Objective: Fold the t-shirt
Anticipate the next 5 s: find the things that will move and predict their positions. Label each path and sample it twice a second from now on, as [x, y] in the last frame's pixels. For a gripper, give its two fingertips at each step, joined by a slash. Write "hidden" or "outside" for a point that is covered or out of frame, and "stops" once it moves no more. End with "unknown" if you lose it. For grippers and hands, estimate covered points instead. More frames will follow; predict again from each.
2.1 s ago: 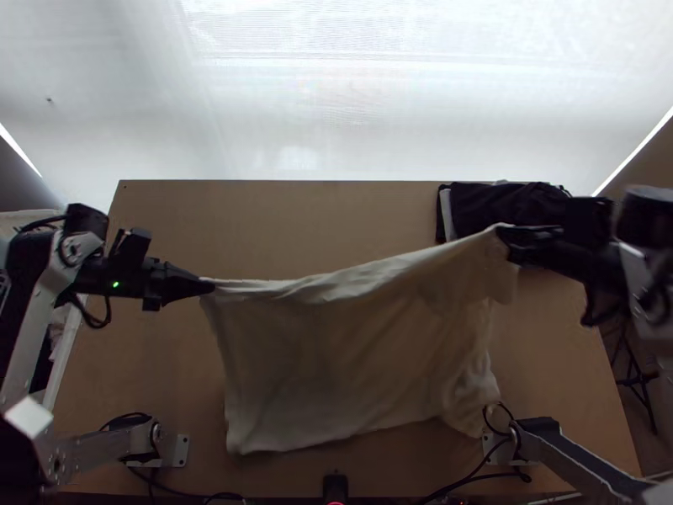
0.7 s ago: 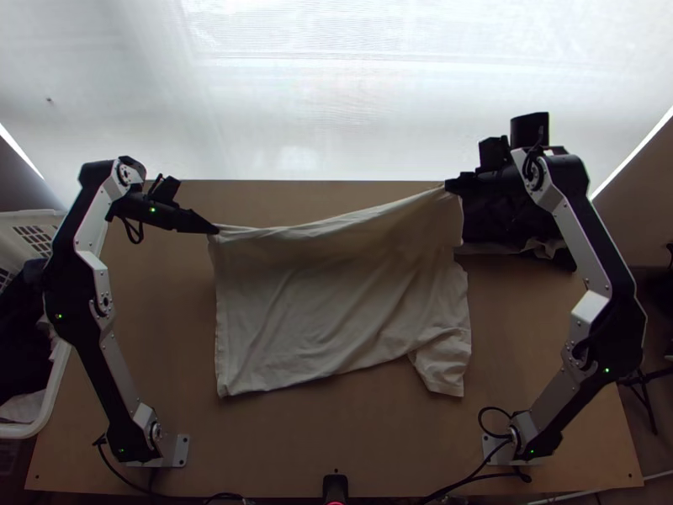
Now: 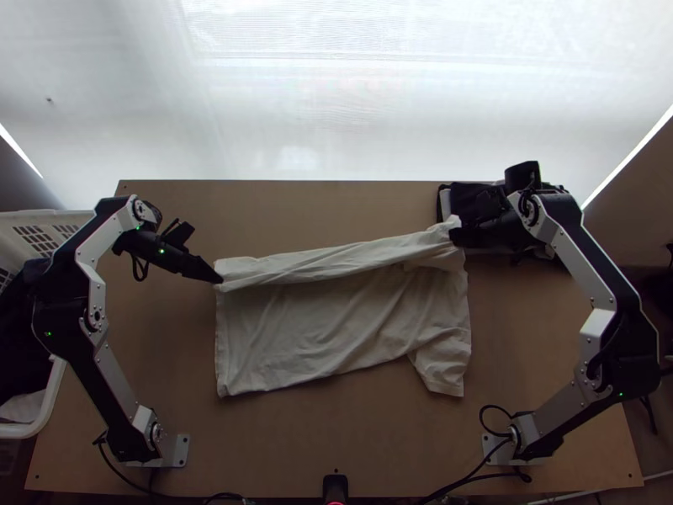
beige t-shirt: [347, 311] [346, 312] [346, 312] [346, 312] [346, 312] [346, 312] [346, 312] [347, 311] [350, 308] [354, 298] [349, 285]
robot's left gripper: [222, 283]/[222, 283] [223, 307]/[223, 307] [209, 297]/[220, 303] [202, 340]/[215, 354] [199, 355]/[214, 369] [191, 377]/[210, 387] [209, 389]/[226, 400] [231, 388]/[233, 389] [221, 370]/[221, 370] [214, 349]/[214, 349] [215, 314]/[215, 314]
robot's right gripper: [454, 242]/[454, 242] [454, 274]/[454, 274] [452, 272]/[485, 269] [455, 340]/[487, 346] [450, 339]/[472, 343] [457, 334]/[458, 334] [458, 333]/[458, 333] [458, 335]/[458, 335] [472, 334]/[472, 334] [477, 309]/[477, 309] [466, 265]/[466, 265]

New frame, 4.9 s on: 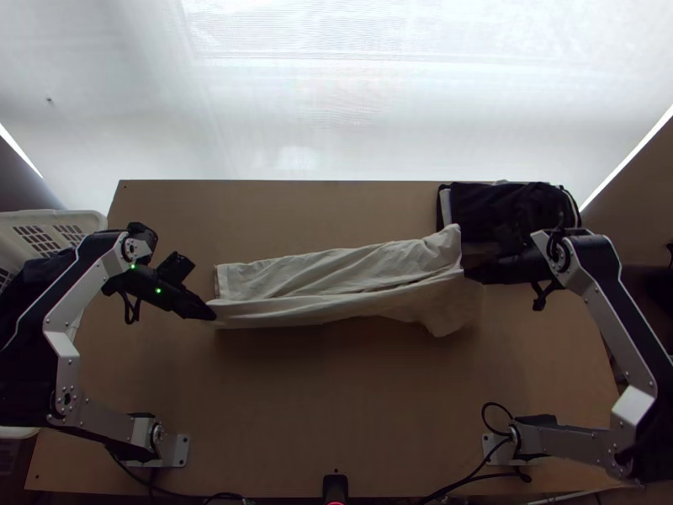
robot's left gripper: [215, 320]/[215, 320] [217, 303]/[217, 303] [213, 307]/[213, 307] [209, 315]/[210, 315] [195, 310]/[214, 309] [193, 306]/[211, 305] [185, 305]/[204, 304] [184, 306]/[203, 304] [172, 305]/[190, 303] stops
robot's right gripper: [468, 274]/[468, 274] [448, 253]/[448, 253] [447, 260]/[447, 260] [441, 263]/[458, 264] [464, 281]/[494, 285] [457, 291]/[470, 292] [459, 287]/[460, 287] [452, 265]/[453, 265] [451, 277]/[463, 278] [440, 321]/[453, 323] [426, 314]/[438, 315]

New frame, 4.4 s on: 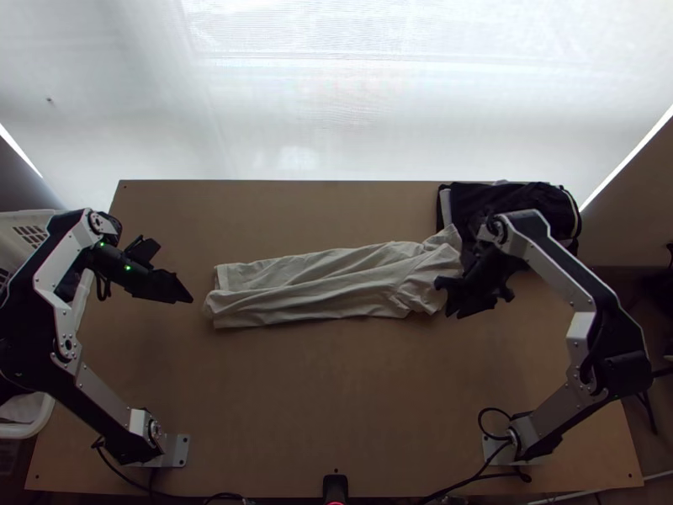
robot's left gripper: [175, 304]/[193, 303] [176, 304]/[194, 302] [176, 304]/[195, 302] [175, 304]/[194, 302] [176, 301]/[194, 299] [173, 300]/[191, 298] [172, 299]/[190, 298] [178, 303]/[197, 301] [192, 305]/[208, 296] [198, 294]/[215, 288] [210, 292]/[227, 287]
robot's right gripper: [446, 316]/[458, 318] [428, 317]/[439, 318] [427, 306]/[435, 306] [435, 289]/[435, 289] [417, 261]/[418, 261] [396, 236]/[396, 236] [400, 241]/[424, 234] [416, 268]/[445, 253] [341, 309]/[351, 270] [324, 305]/[331, 272] [326, 306]/[332, 276]

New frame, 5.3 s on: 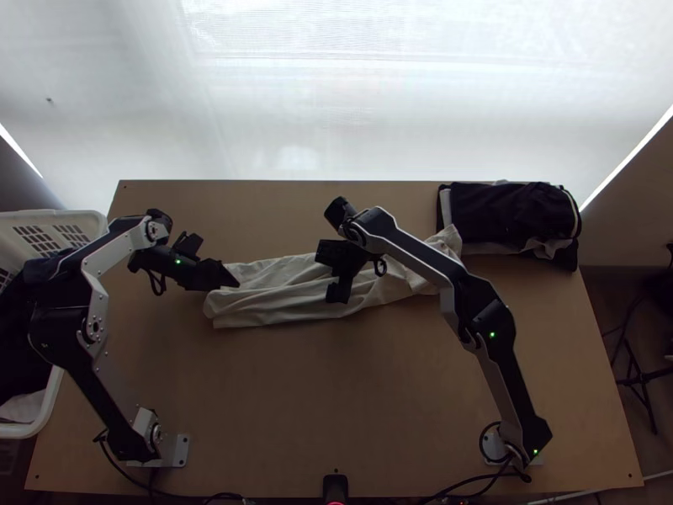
beige t-shirt: [339, 279] [318, 280] [298, 282] [278, 283] [291, 277] [304, 271] [319, 271] [332, 270] [341, 269] [349, 270] [352, 271]
robot's left gripper: [223, 293]/[240, 288] [252, 289]/[252, 289] [215, 285]/[215, 285] [167, 288]/[167, 288] [172, 261]/[172, 261] [237, 231]/[237, 231] [305, 238]/[305, 238] [339, 247]/[339, 247] [376, 243]/[376, 243] [400, 264]/[406, 270] [384, 223]/[400, 234]
robot's right gripper: [329, 304]/[335, 275] [331, 296]/[339, 268] [344, 271]/[357, 243] [365, 264]/[381, 236] [371, 264]/[387, 237] [374, 273]/[390, 247] [386, 277]/[404, 253] [408, 292]/[429, 270] [413, 306]/[436, 286] [414, 308]/[436, 287] [402, 291]/[425, 270]

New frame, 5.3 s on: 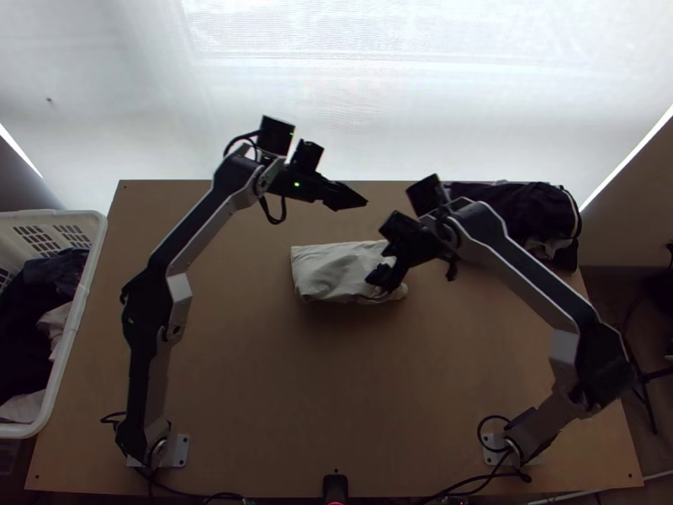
beige t-shirt: [353, 271] [354, 271] [355, 271] [355, 271] [355, 271] [355, 271] [349, 273] [402, 226] [471, 184] [511, 190] [517, 197]
robot's left gripper: [353, 200]/[370, 207] [330, 192]/[348, 197] [328, 221]/[346, 234] [317, 254]/[331, 277] [317, 257]/[330, 282] [317, 254]/[329, 279] [311, 249]/[324, 274] [296, 236]/[311, 260] [294, 237]/[310, 261] [292, 240]/[307, 263] [293, 243]/[309, 266]
robot's right gripper: [364, 283]/[383, 255] [374, 311]/[392, 284] [397, 293]/[420, 280] [413, 251]/[425, 262] [416, 267]/[428, 281] [396, 272]/[412, 280] [360, 284]/[368, 283] [402, 228]/[406, 225] [487, 178]/[492, 174] [531, 187]/[534, 183] [528, 197]/[530, 193]

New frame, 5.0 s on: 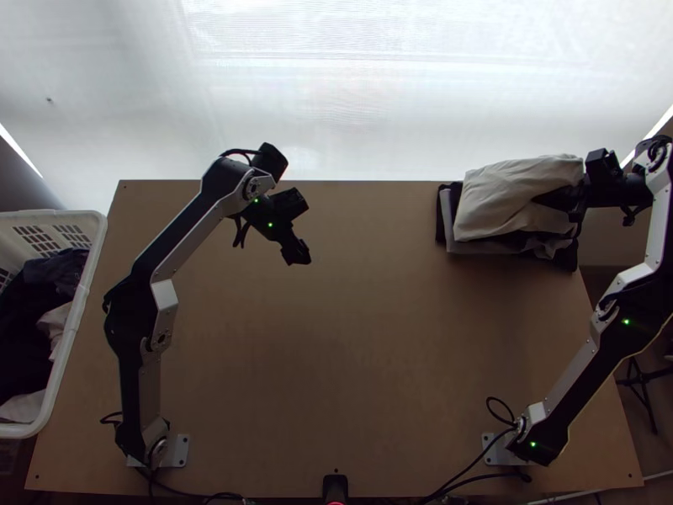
robot's left gripper: [293, 243]/[309, 266] [292, 241]/[308, 264] [290, 238]/[307, 262] [290, 237]/[307, 261] [289, 236]/[306, 260] [288, 235]/[305, 259] [287, 232]/[304, 255] [285, 227]/[303, 250] [277, 222]/[296, 244] [231, 167]/[260, 188] [149, 189]/[195, 206]
robot's right gripper: [528, 197]/[530, 193] [521, 195]/[523, 191] [532, 196]/[536, 192] [542, 204]/[565, 188] [567, 166]/[605, 149] [521, 149]/[562, 140] [501, 200]/[535, 193] [526, 162]/[567, 155] [467, 201]/[504, 190] [492, 142]/[542, 129] [502, 176]/[563, 160]

